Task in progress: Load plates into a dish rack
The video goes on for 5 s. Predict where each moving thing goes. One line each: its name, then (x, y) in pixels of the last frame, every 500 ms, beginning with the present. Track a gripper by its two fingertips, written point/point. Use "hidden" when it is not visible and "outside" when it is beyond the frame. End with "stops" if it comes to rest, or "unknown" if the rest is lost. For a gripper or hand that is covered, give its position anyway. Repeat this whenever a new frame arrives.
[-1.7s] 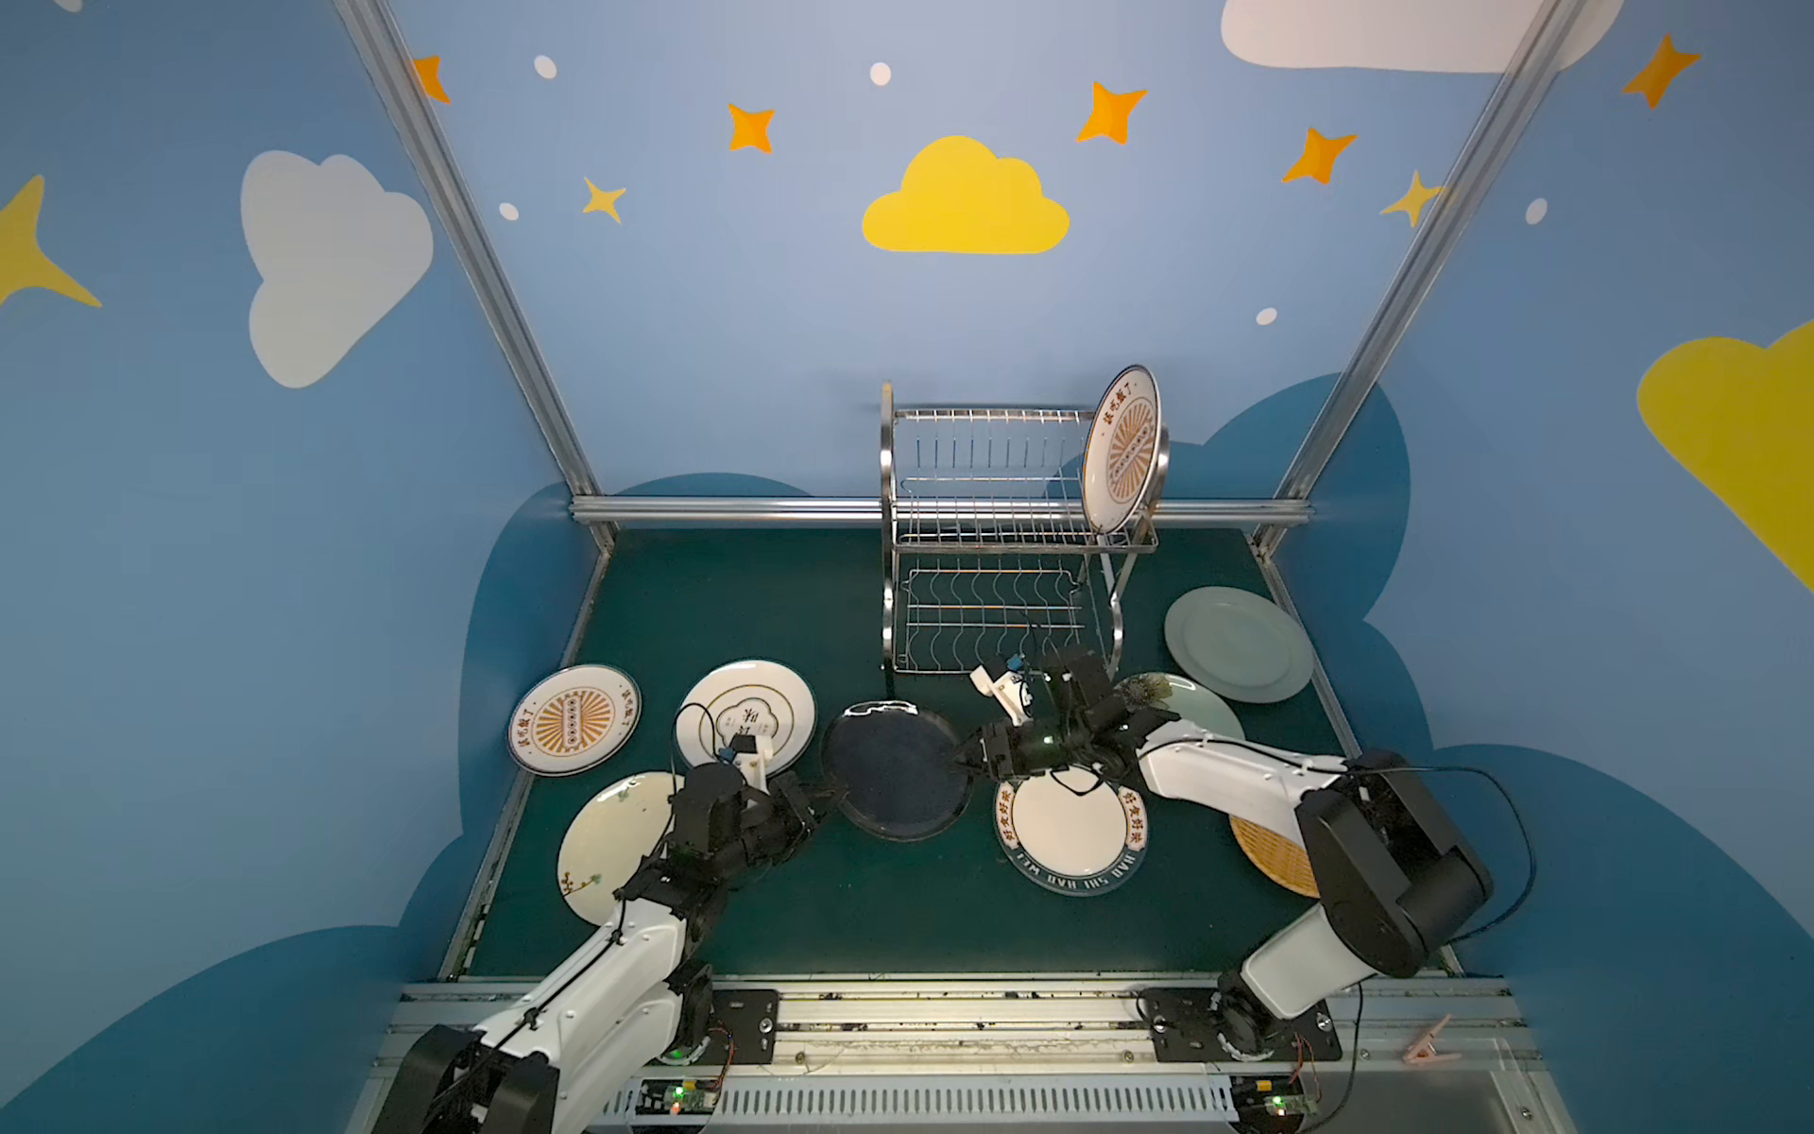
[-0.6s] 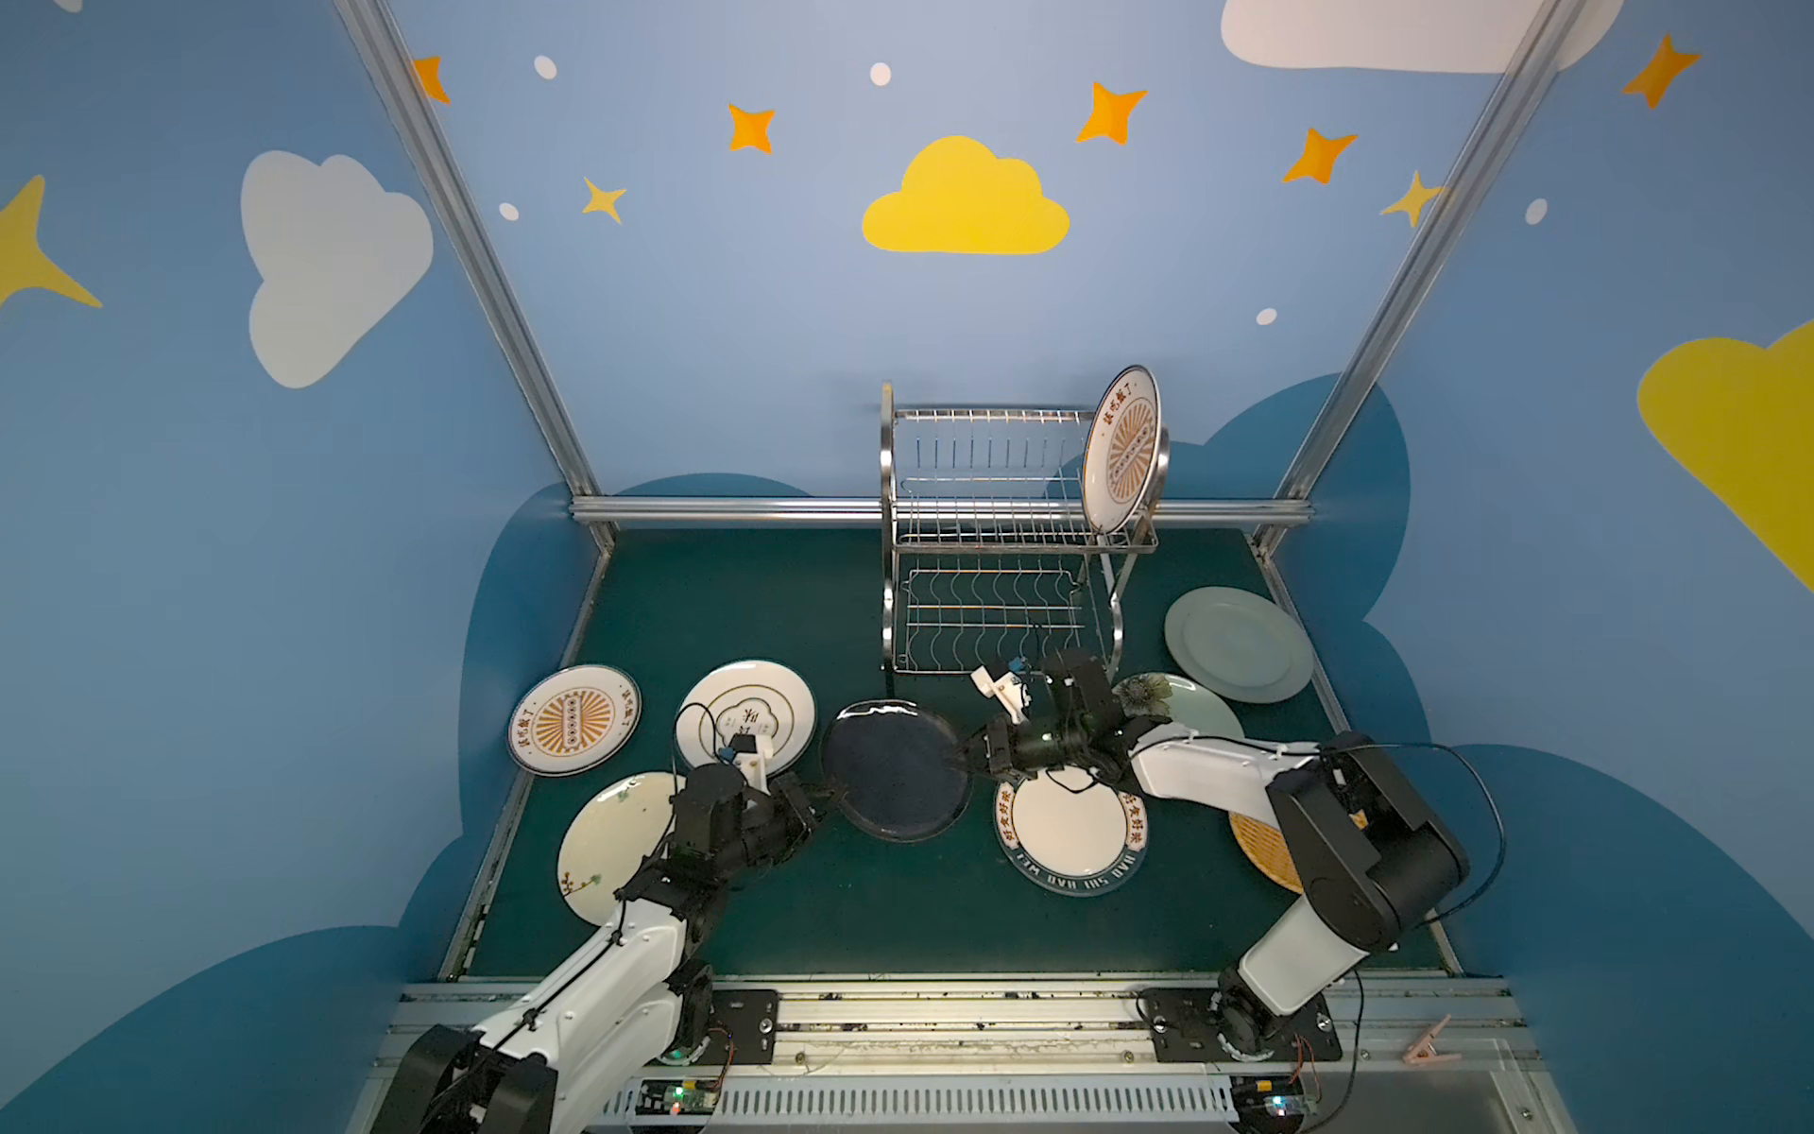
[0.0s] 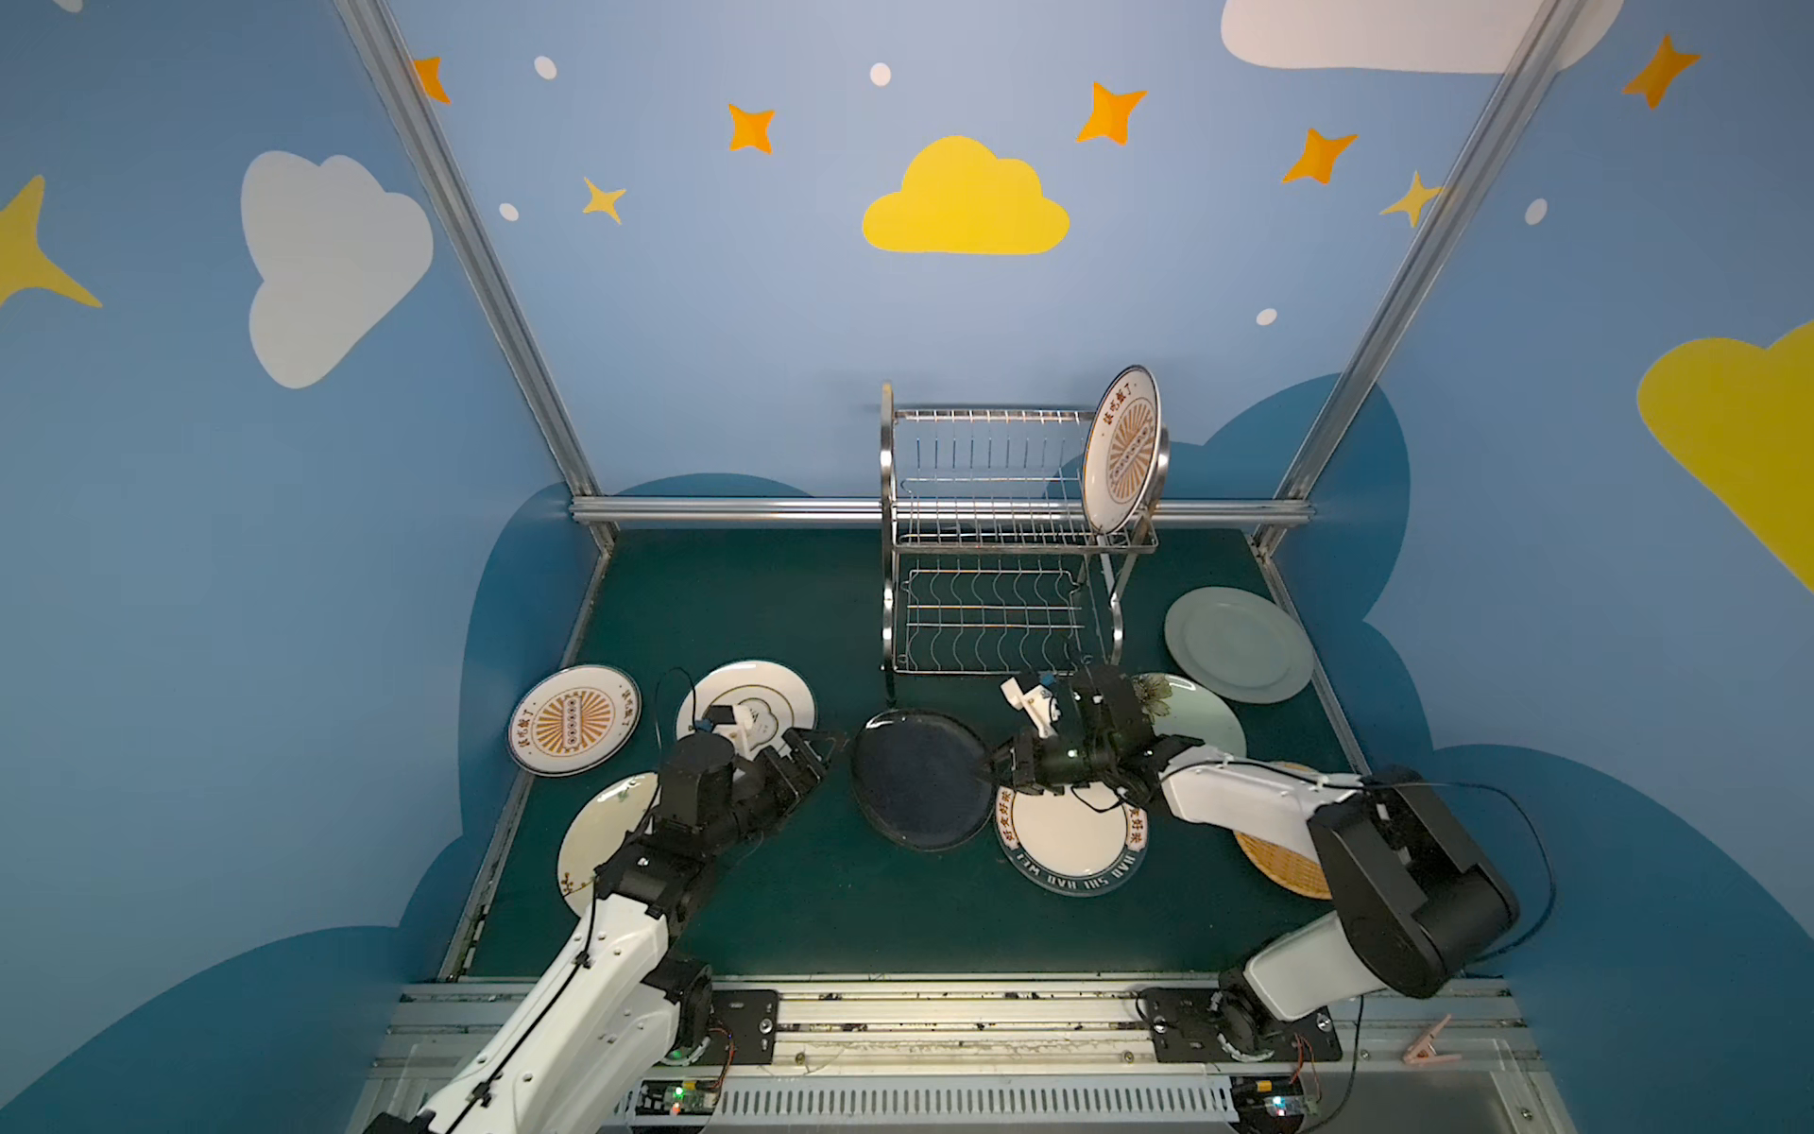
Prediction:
black plate: (924, 780) (979, 687) (1019, 603) (1037, 530) (1056, 457) (1083, 428) (1095, 437) (1096, 443) (1114, 437) (1114, 439) (1100, 451)
left gripper: (845, 734)/(830, 760) (830, 740)/(816, 769) (815, 743)/(803, 776) (799, 744)/(789, 780) (783, 745)/(776, 784) stops
right gripper: (986, 757)/(989, 768) (1045, 686)/(1048, 699) (1078, 614)/(1082, 627) (1074, 539)/(1081, 549) (1070, 464)/(1080, 471) (1083, 431)/(1095, 437) (1091, 435)/(1103, 441) (1091, 441)/(1102, 446) (1111, 437)/(1123, 442) (1111, 439)/(1123, 445) (1100, 448)/(1111, 454)

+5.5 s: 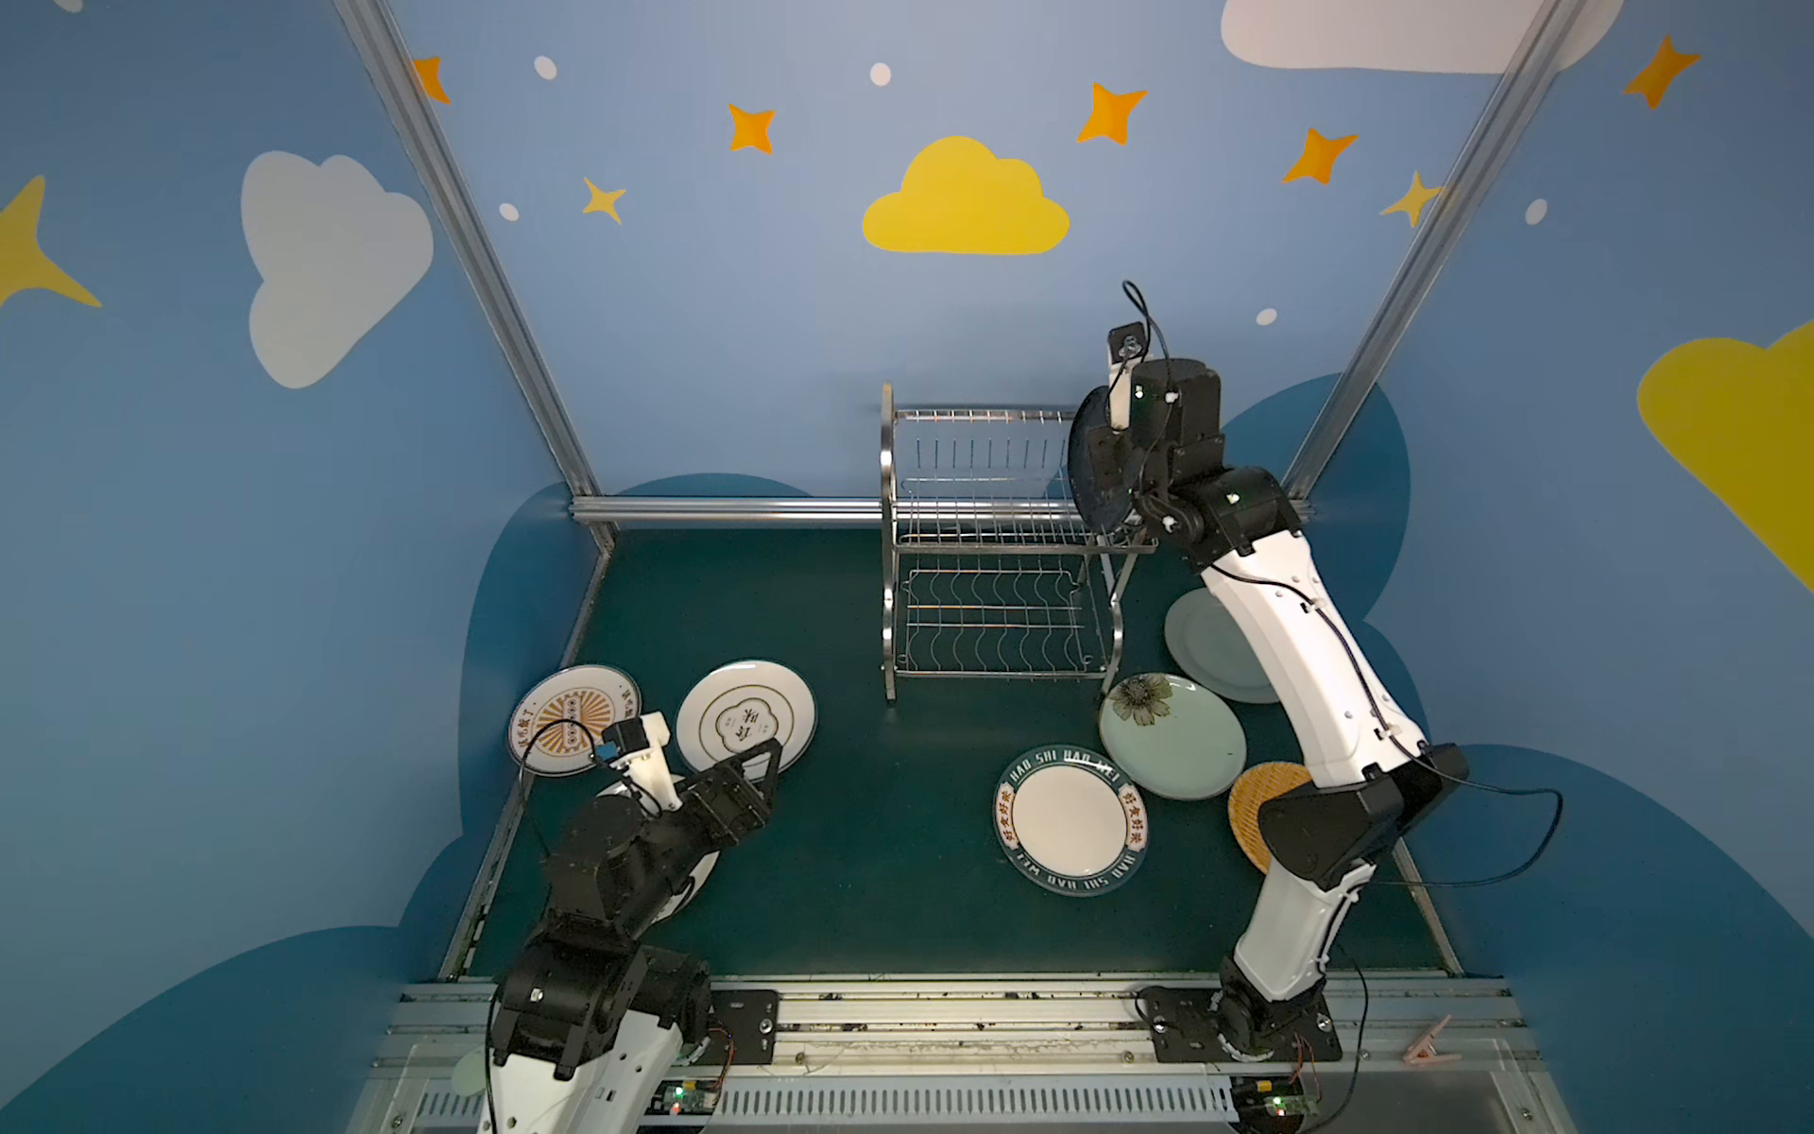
right gripper: (1097, 454)/(1108, 459) (1100, 454)/(1111, 459) (1087, 448)/(1098, 454) (1073, 442)/(1084, 448) (1069, 445)/(1080, 450) (1072, 456)/(1083, 461) (1074, 463)/(1086, 469) (1074, 466)/(1087, 471) (1073, 465)/(1091, 471) (1069, 462)/(1102, 472) (1079, 532)/(1104, 553)

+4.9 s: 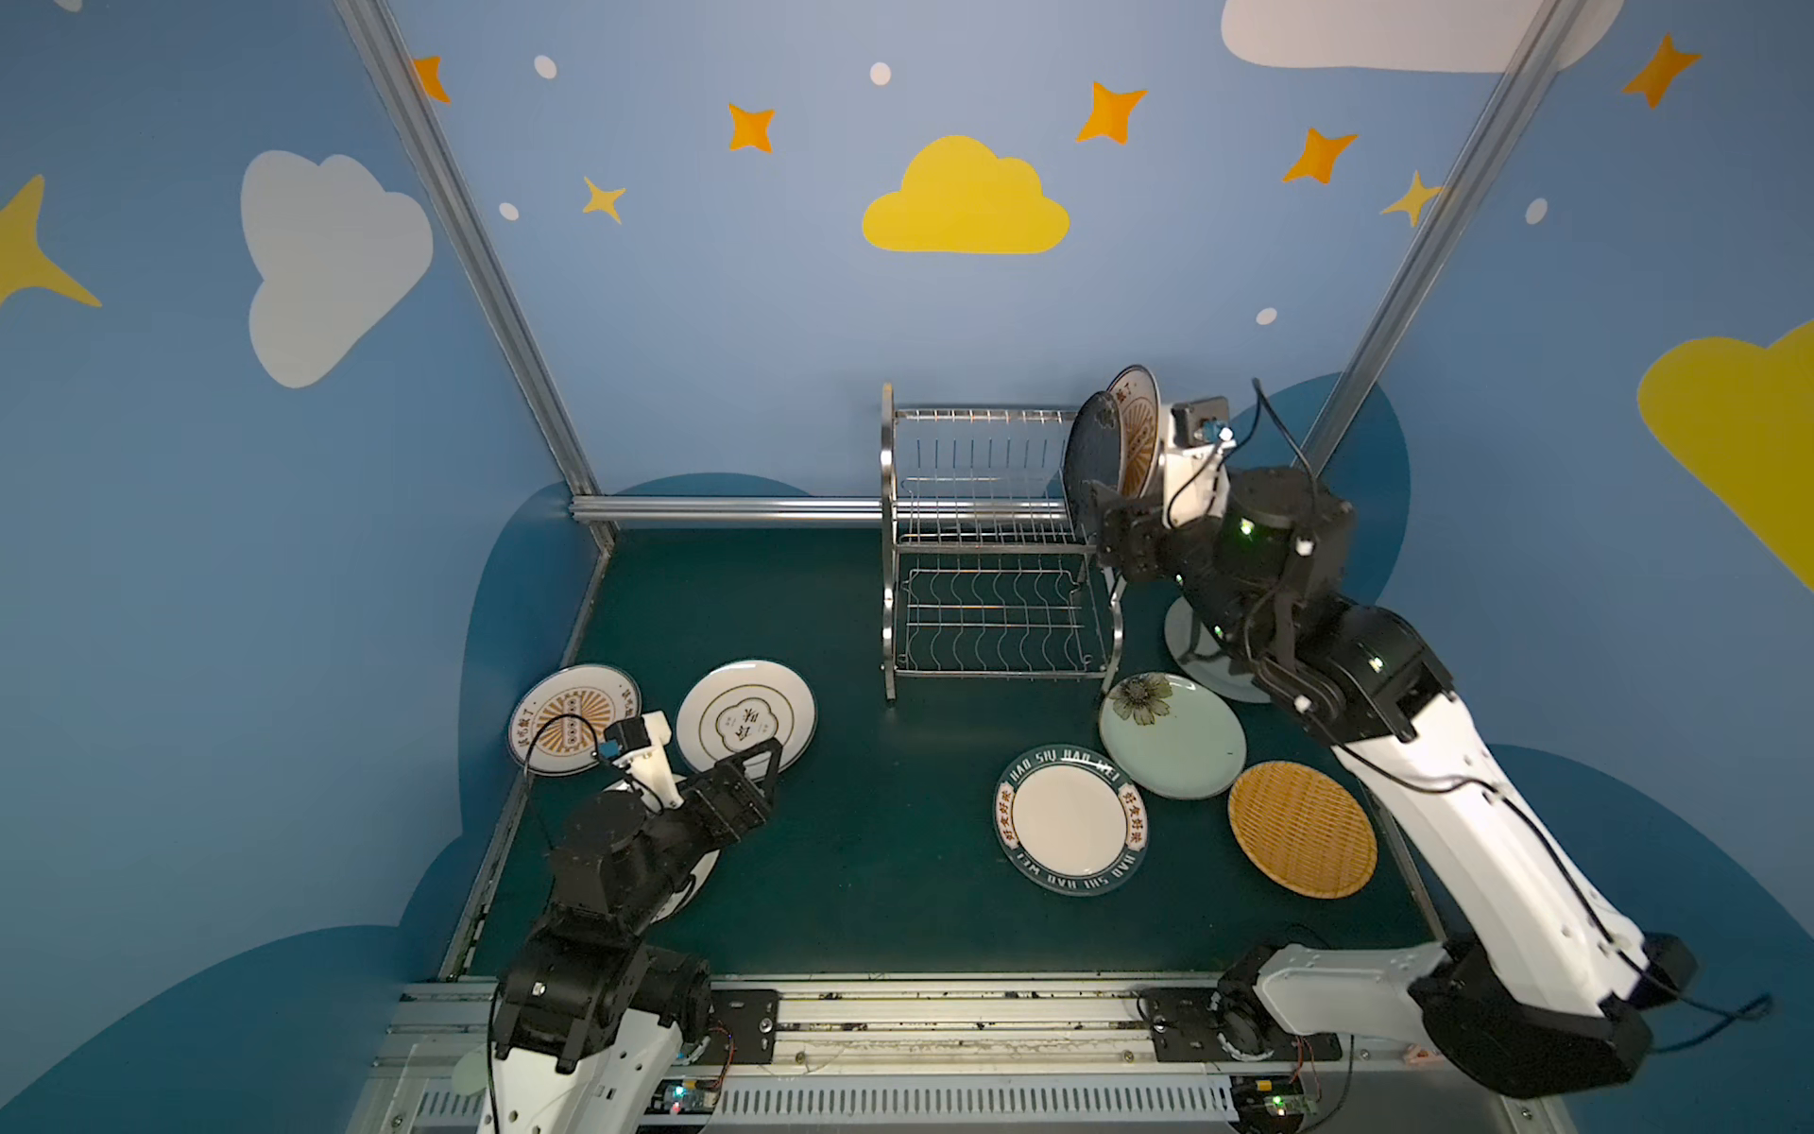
white plate with black emblem: (745, 720) (745, 720) (745, 720) (745, 718) (745, 710) (745, 702) (711, 673) (775, 659) (905, 684) (985, 677) (994, 670)
left gripper: (777, 743)/(771, 782) (785, 740)/(779, 774) (763, 748)/(780, 764) (747, 743)/(758, 765) (743, 743)/(750, 761) (738, 743)/(741, 758) (703, 727)/(706, 741) (751, 714)/(747, 728) (858, 719)/(854, 731) (928, 703)/(923, 714) (937, 693)/(932, 704)
right gripper: (1083, 493)/(1111, 510) (1066, 686)/(1077, 723) (1017, 740)/(1039, 779) (992, 752)/(1014, 788) (989, 753)/(1012, 790) (987, 754)/(1010, 791) (982, 754)/(1004, 789) (985, 745)/(1006, 779) (1035, 697)/(1050, 731) (1063, 670)/(1076, 702) (1059, 666)/(1073, 695)

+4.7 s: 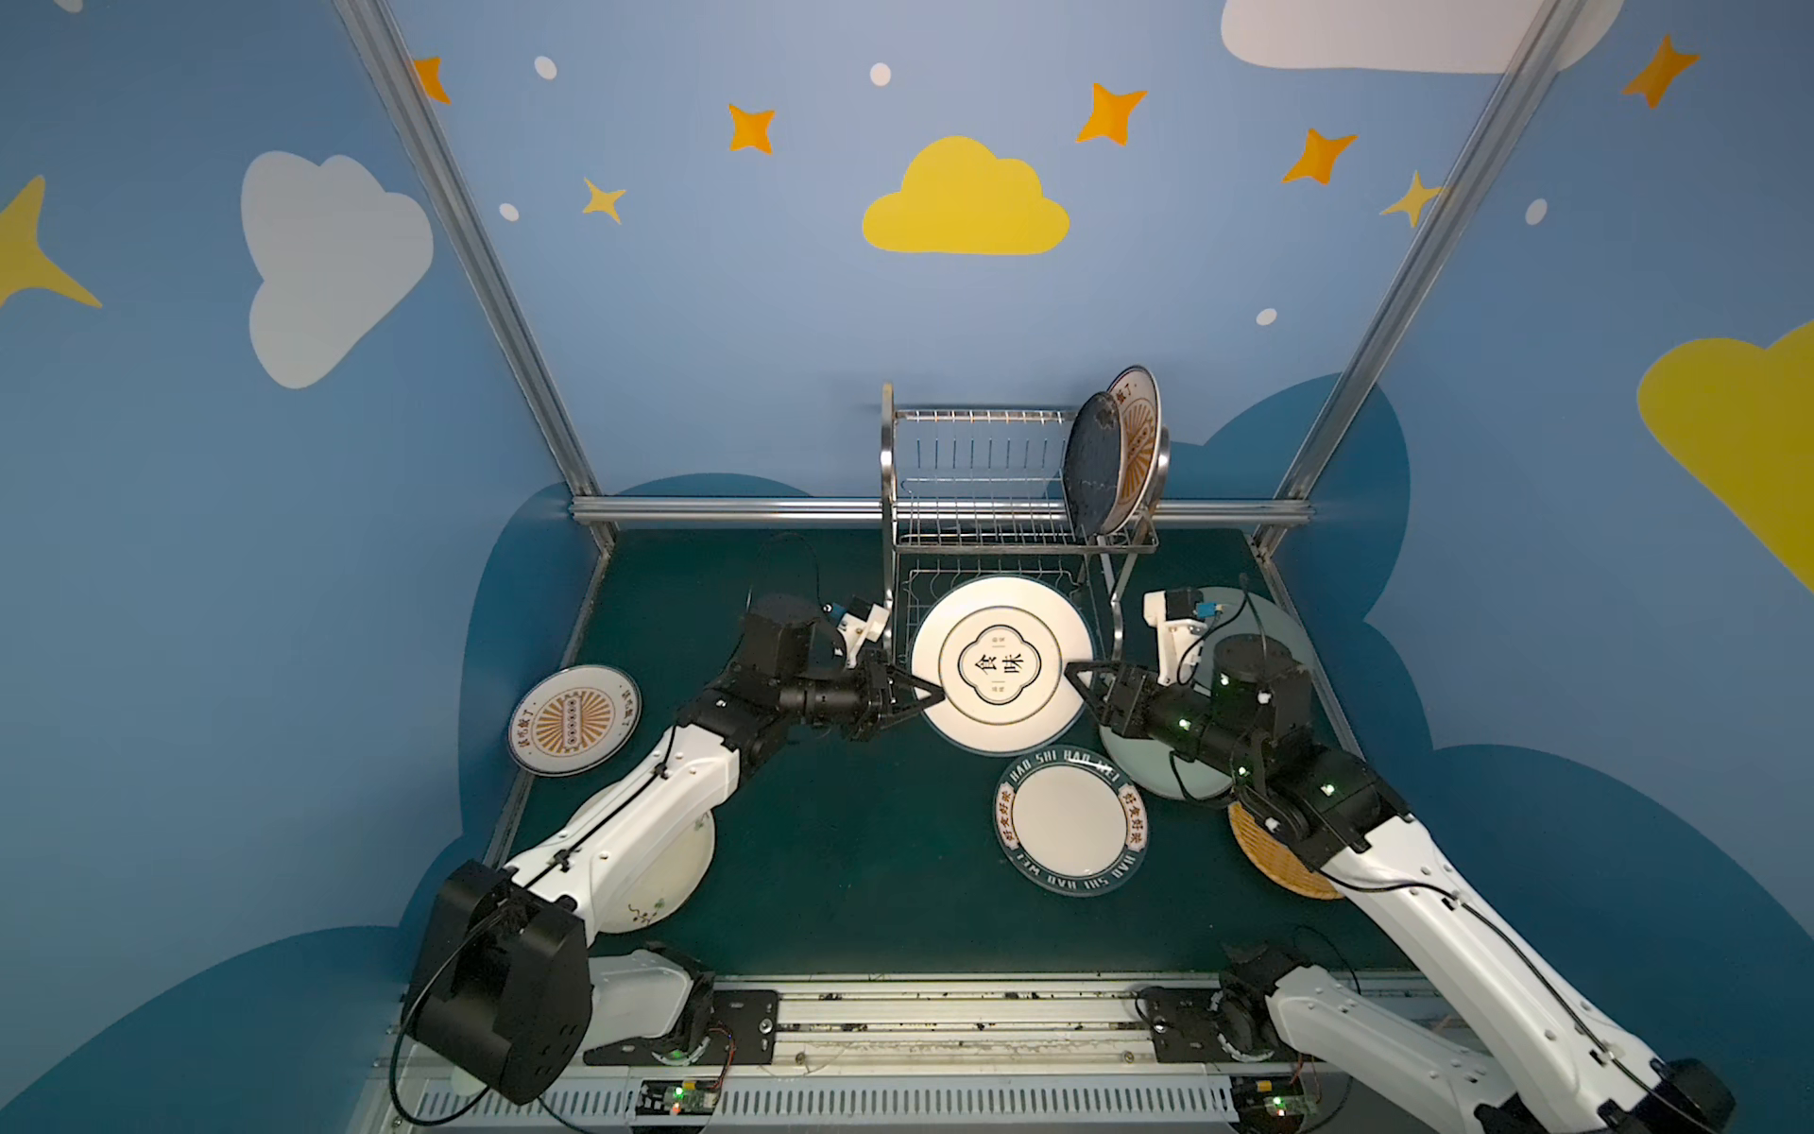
white plate with black emblem: (1001, 663) (989, 672) (984, 668) (1011, 633) (1034, 540) (1057, 447) (1075, 398) (1075, 416) (1066, 430) (1060, 434) (1054, 439)
left gripper: (944, 689)/(938, 700) (933, 694)/(927, 705) (920, 684)/(910, 699) (900, 652)/(875, 683) (890, 651)/(868, 680) (881, 650)/(862, 677) (875, 649)/(858, 675) (872, 649)/(855, 675) (869, 647)/(852, 673) stops
right gripper: (1066, 666)/(1080, 697) (1055, 668)/(1069, 694) (1054, 671)/(1062, 688) (1077, 639)/(1083, 655) (1074, 559)/(1082, 571) (1070, 479)/(1080, 487) (1069, 433)/(1080, 439) (1065, 441)/(1076, 447) (1055, 450)/(1067, 455) (1043, 454)/(1054, 459) (1037, 459)/(1049, 465)

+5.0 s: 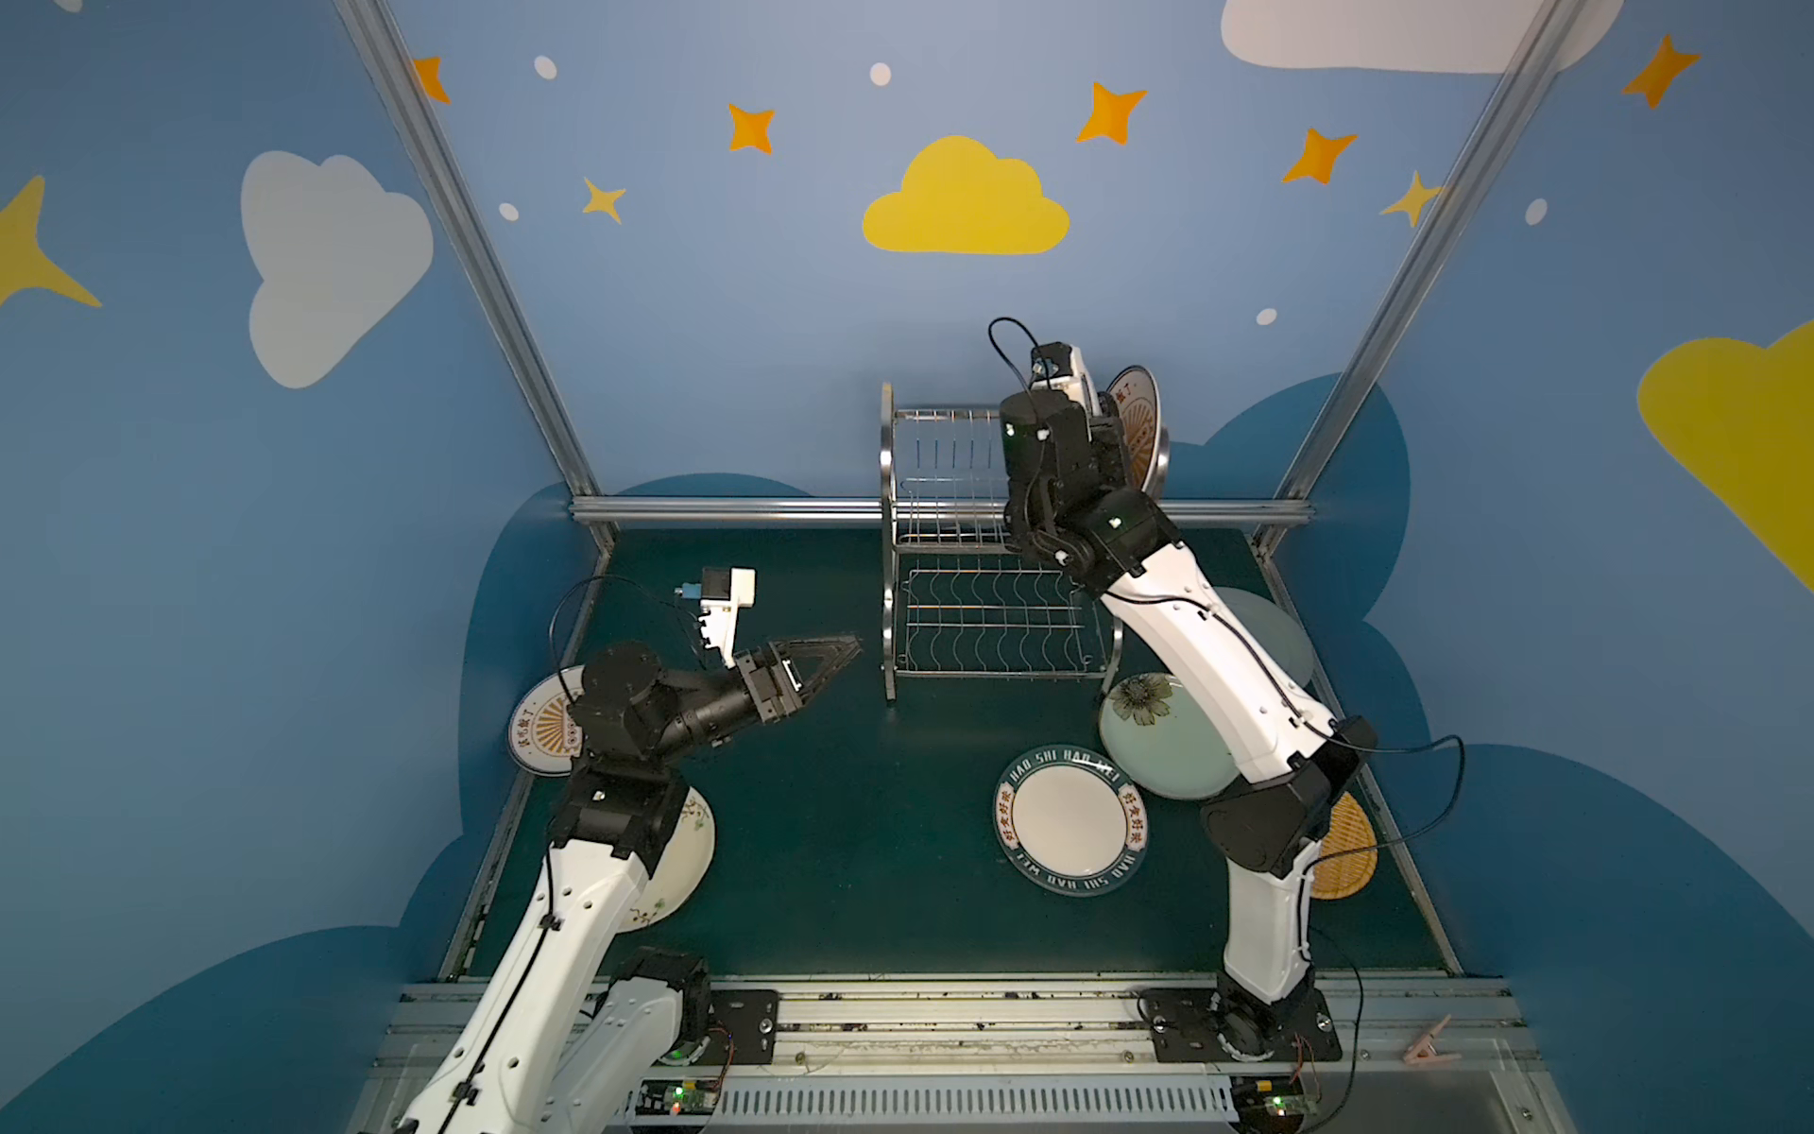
left gripper: (859, 638)/(845, 663) (856, 635)/(842, 662) (853, 632)/(839, 661) (851, 631)/(837, 659) (850, 629)/(836, 658) (850, 629)/(836, 658) (850, 629)/(836, 658) (850, 631)/(836, 658) (850, 632)/(836, 659) (773, 694)/(768, 723) (675, 772)/(683, 800)
right gripper: (1037, 459)/(1049, 465) (1039, 464)/(1052, 469) (1040, 468)/(1054, 473) (1043, 469)/(1066, 475) (1041, 471)/(1073, 476) (1040, 472)/(1075, 477) (1040, 473)/(1077, 479) (1048, 490)/(1078, 508) (1057, 530)/(1079, 559) (1030, 634)/(1049, 667) (997, 728)/(1014, 765)

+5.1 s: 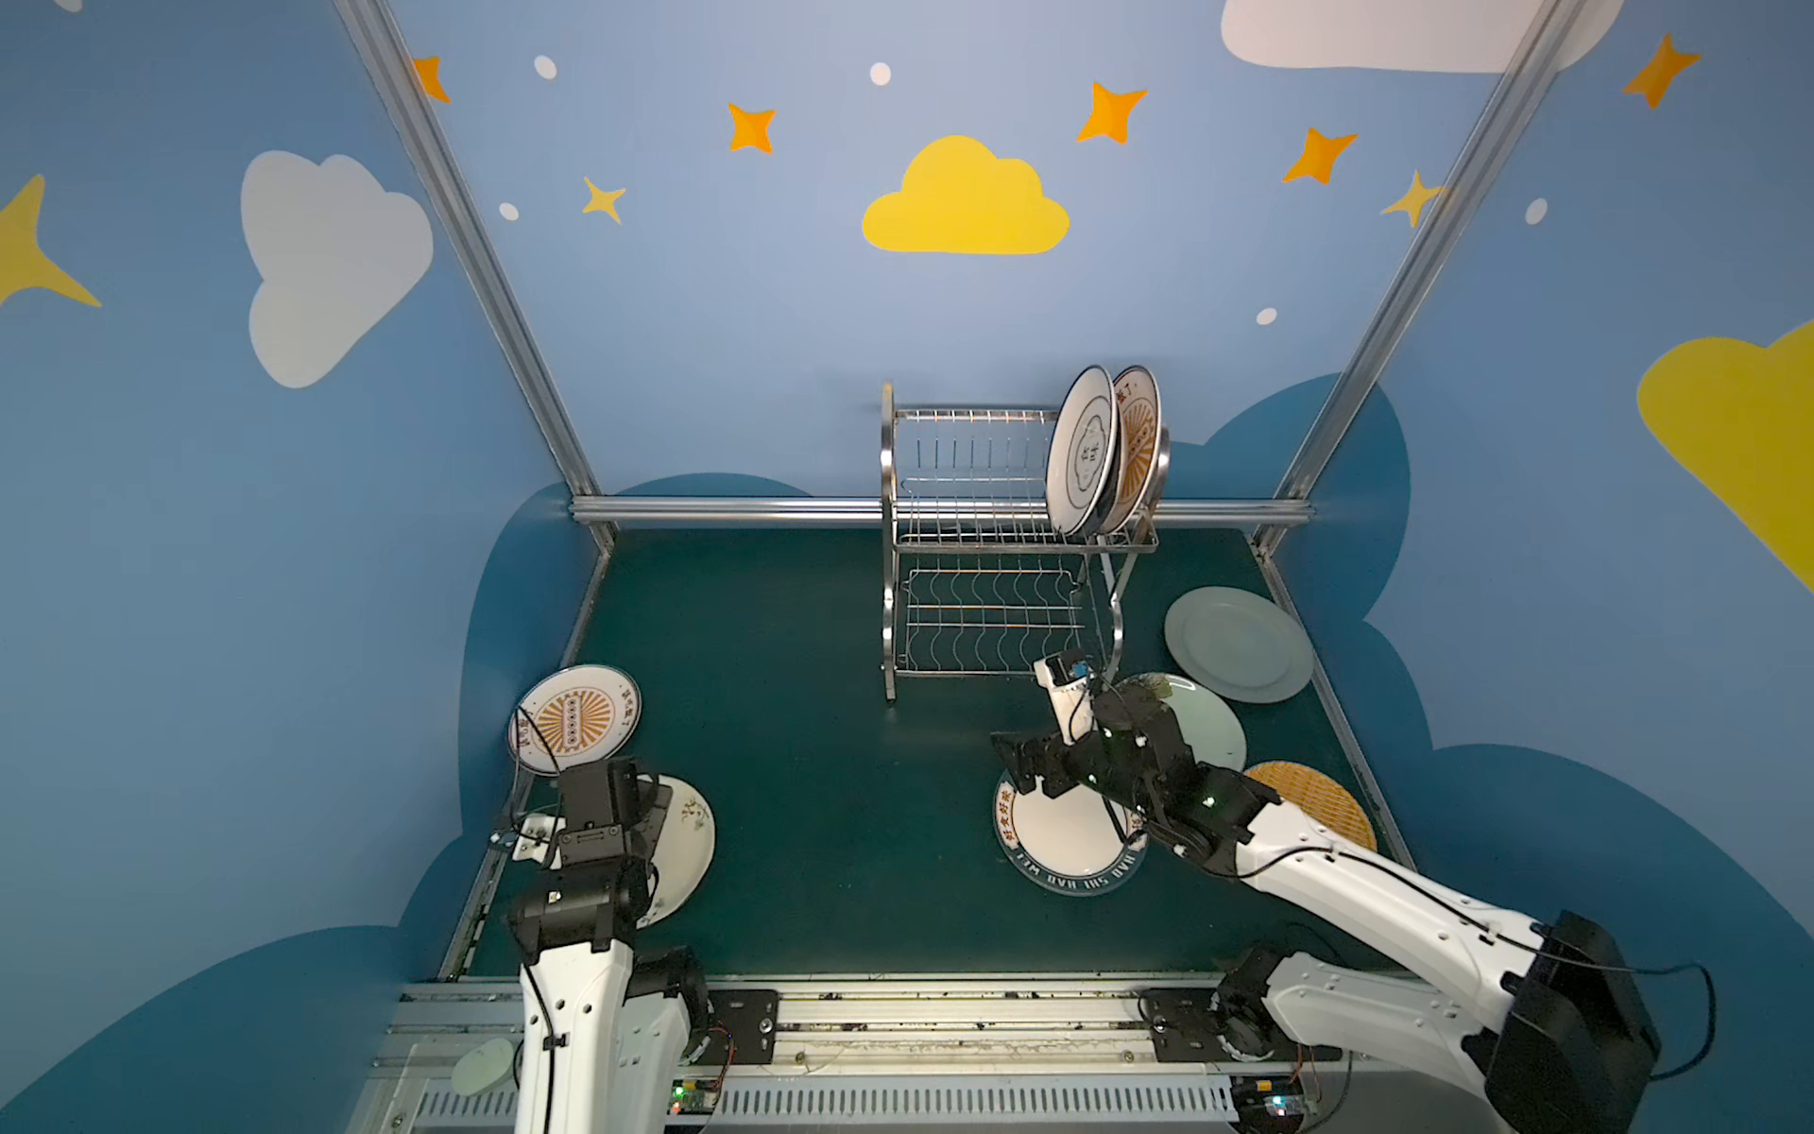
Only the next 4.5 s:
cream floral plate: (635, 850) (635, 850) (640, 841) (662, 802) (696, 751) (725, 715) stops
left gripper: (652, 777)/(663, 805) (587, 808)/(598, 839) (589, 825)/(596, 846) (624, 792)/(627, 810) (671, 742)/(670, 759) (704, 711)/(701, 728) (713, 717)/(709, 735) (714, 735)/(709, 752) (721, 750)/(715, 762) (724, 764)/(718, 776)
right gripper: (989, 734)/(1006, 771) (975, 743)/(995, 777) (970, 747)/(993, 782) (969, 748)/(992, 782) (969, 748)/(992, 782) (969, 748)/(992, 782) (969, 748)/(992, 782) (965, 750)/(989, 784) stops

